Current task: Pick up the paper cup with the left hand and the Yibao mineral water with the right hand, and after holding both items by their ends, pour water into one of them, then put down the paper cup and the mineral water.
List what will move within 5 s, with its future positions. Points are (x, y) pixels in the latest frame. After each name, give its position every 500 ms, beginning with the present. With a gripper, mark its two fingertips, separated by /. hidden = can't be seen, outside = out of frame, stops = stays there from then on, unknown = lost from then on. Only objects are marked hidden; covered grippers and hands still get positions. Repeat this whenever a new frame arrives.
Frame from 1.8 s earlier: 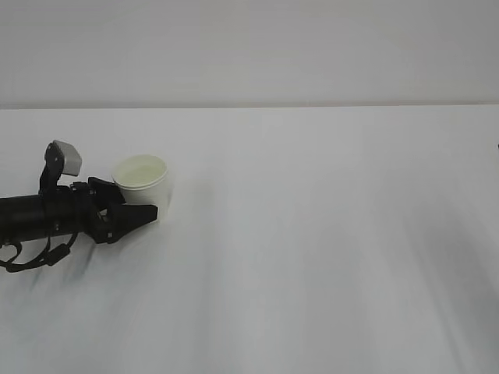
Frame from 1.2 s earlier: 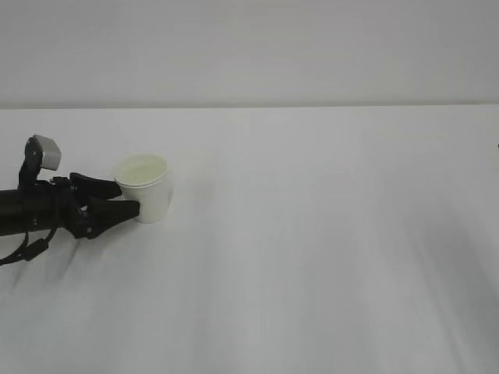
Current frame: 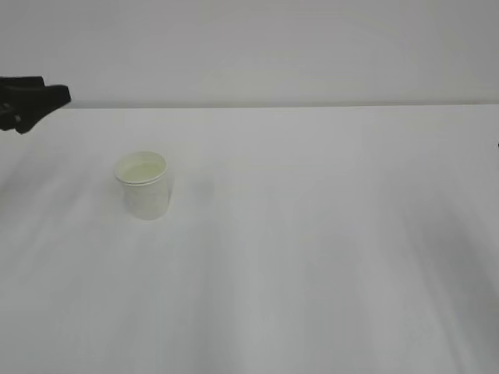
robot's left gripper: (43, 82)/(63, 89) (18, 18)/(38, 24) (10, 23)/(31, 26) outside/(19, 68) (2, 107)/(23, 103) outside/(15, 88) outside outside outside/(8, 72) stops

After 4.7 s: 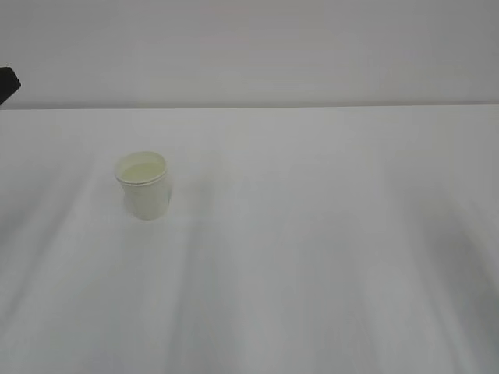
robot's right gripper: outside outside outside outside outside outside (489, 142)/outside (468, 152)/outside (467, 151)/outside (474, 146)/outside (497, 141)/outside

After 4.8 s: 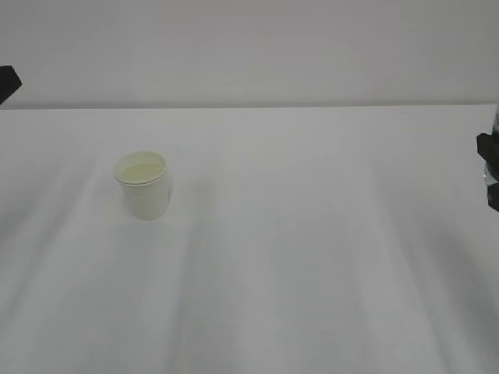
clear water bottle with green label: (497, 140) hidden hidden hidden hidden (496, 140) (486, 140) (476, 140) (472, 145) (464, 160) (461, 164)
robot's left gripper: outside/(11, 73) outside/(11, 73) outside/(11, 73) outside/(11, 73) outside/(11, 73) outside/(16, 77) outside/(16, 78) outside/(17, 79) stops
robot's right gripper: (487, 142)/outside outside outside outside outside (480, 144)/outside (454, 153)/(492, 139) (443, 153)/(480, 143) (441, 155)/(477, 149) (430, 172)/(464, 170) (430, 173)/(463, 171)

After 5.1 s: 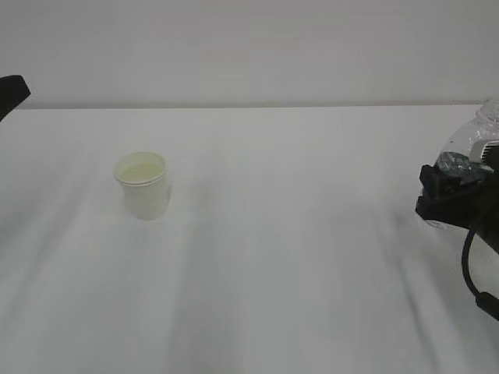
clear water bottle with green label: (461, 164) (451, 181) (446, 186) (444, 183) (443, 183) (442, 186) (439, 193) (435, 196) stops
robot's left gripper: outside/(21, 82) (4, 87)/(27, 88) (7, 89)/(28, 91) (7, 89)/(28, 91) (7, 89)/(28, 91) (8, 89)/(28, 91) (8, 89)/(28, 91) (8, 89)/(28, 92) (8, 89)/(28, 92) (2, 84)/(21, 83) outside
robot's right gripper: (428, 177)/(462, 175) (419, 196)/(451, 193) (416, 199)/(447, 196) (414, 191)/(445, 189) (414, 192)/(445, 190) (413, 199)/(444, 197) (411, 204)/(442, 201) (407, 225)/(448, 221) (426, 211)/(470, 207) (438, 228)/(484, 223) (456, 218)/outside

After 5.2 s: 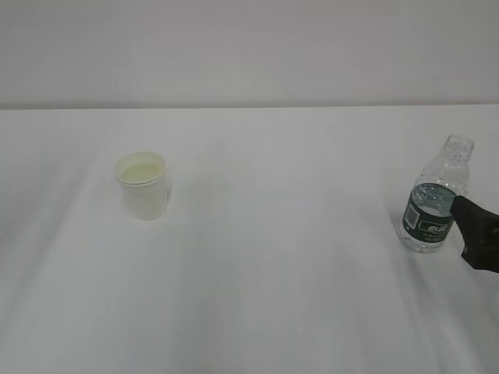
robot's right gripper: (462, 206)/outside (464, 199)/outside (494, 154)/outside (497, 109)/outside (497, 58)/outside outside outside outside outside outside outside

